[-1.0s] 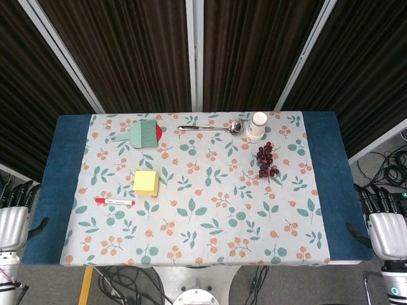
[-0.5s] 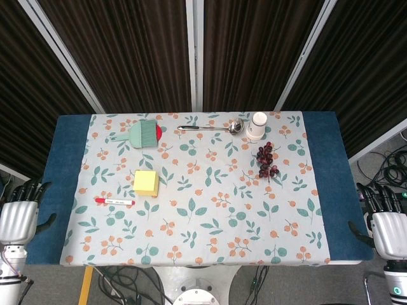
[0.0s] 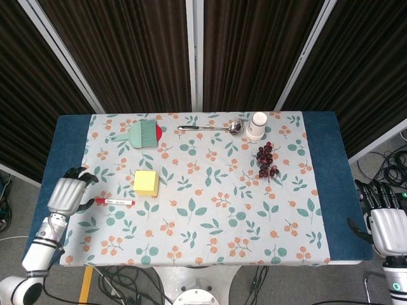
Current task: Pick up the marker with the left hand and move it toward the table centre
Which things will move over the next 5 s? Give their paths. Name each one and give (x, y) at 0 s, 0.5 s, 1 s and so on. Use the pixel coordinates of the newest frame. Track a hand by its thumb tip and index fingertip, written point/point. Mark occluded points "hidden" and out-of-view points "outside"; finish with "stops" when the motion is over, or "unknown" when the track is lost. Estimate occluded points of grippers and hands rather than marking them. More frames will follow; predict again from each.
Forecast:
white marker with red cap: (115, 201) (115, 201) (115, 201) (115, 201) (114, 201) (114, 201) (114, 200) (109, 197) (103, 189) (117, 185) (136, 183)
yellow cube: (146, 183) (146, 183) (146, 183) (146, 183) (146, 183) (146, 183) (146, 183) (146, 183) (146, 183) (149, 183) (166, 181)
left robot hand: (93, 200)/(97, 180) (109, 203)/(113, 189) (113, 207)/(113, 196) (112, 204)/(114, 196) (112, 203)/(114, 196) (112, 203)/(114, 196) (112, 203)/(113, 196) (105, 200)/(106, 194) (100, 192)/(101, 186) (114, 187)/(116, 181) (135, 186)/(136, 179)
right robot hand: (348, 219)/(355, 180) (350, 218)/(357, 180) (350, 218)/(358, 180) (352, 217)/(359, 179) (352, 217)/(361, 179) (353, 217)/(362, 179) (353, 217)/(362, 179) (353, 217)/(362, 179) (353, 217)/(362, 179) (355, 217)/(364, 179) (357, 217)/(367, 179)

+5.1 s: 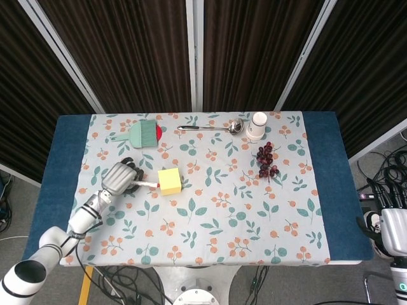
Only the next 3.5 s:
white marker with red cap: (141, 183) (148, 181) (148, 183) (167, 179) (182, 176) (176, 179) (153, 189) (149, 191)
yellow cube: (170, 181) (177, 179) (177, 179) (196, 176) (210, 173) (214, 172) stops
left robot hand: (139, 186)/(141, 179) (146, 184)/(147, 178) (145, 186)/(146, 180) (164, 181)/(166, 176) (179, 179)/(181, 173) (172, 182)/(176, 174) (146, 193)/(154, 180) (103, 190)/(106, 166)
right robot hand: (357, 217)/(368, 179) (359, 217)/(370, 179) (361, 219)/(373, 180) (367, 220)/(378, 181) (371, 221)/(383, 182) (370, 221)/(381, 182) (362, 220)/(375, 182) (357, 217)/(368, 179)

